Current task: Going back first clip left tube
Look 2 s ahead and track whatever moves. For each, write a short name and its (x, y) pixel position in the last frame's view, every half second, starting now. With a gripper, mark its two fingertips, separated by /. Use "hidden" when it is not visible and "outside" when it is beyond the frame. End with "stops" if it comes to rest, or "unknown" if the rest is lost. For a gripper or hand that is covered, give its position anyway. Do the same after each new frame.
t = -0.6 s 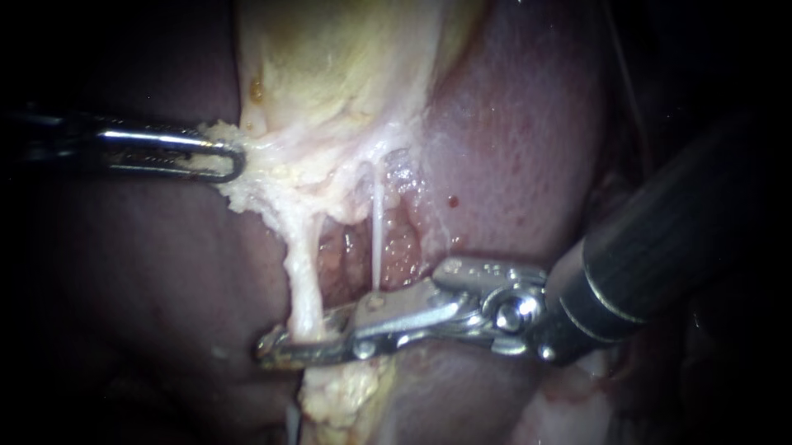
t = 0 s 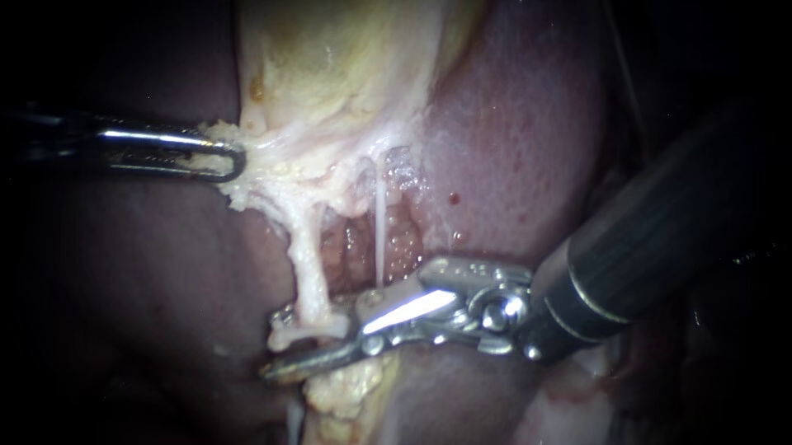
white surgical clip: (308, 331) (315, 312) (319, 307) stops
right gripper: (272, 316)/(262, 373) (280, 282)/(272, 342) (332, 267)/(323, 334) (417, 245)/(410, 320) (452, 213)/(455, 294)

